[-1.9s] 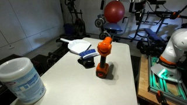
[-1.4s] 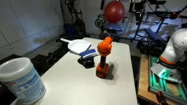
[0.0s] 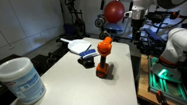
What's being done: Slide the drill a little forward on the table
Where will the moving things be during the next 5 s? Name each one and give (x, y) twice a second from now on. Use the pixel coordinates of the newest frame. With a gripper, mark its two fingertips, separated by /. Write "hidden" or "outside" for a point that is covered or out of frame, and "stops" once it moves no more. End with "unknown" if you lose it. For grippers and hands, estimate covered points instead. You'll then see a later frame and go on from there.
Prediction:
gripper: (133, 38)/(135, 44) (122, 43)/(124, 51) (120, 46)/(121, 54) (116, 48)/(118, 56) (113, 52)/(116, 62) (109, 52)/(113, 63) (108, 53)/(111, 63) (107, 52)/(109, 62) (107, 54)/(108, 64) (106, 55)/(107, 64) (105, 57)/(106, 65)

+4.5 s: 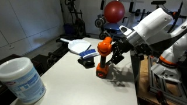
gripper: (106, 55)/(107, 64) (105, 56)/(106, 65) (103, 59)/(104, 64) (103, 60)/(104, 65) (102, 60)/(103, 65) (101, 60)/(102, 65) (101, 60)/(101, 65) stops

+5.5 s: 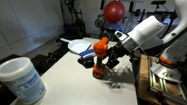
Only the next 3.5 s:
gripper: (102, 60)/(103, 69) (106, 63)/(106, 72) (112, 65)/(111, 76) (123, 56)/(125, 68) (131, 37)/(135, 49) (131, 35)/(136, 46) (129, 19)/(133, 30) (127, 7)/(130, 17)

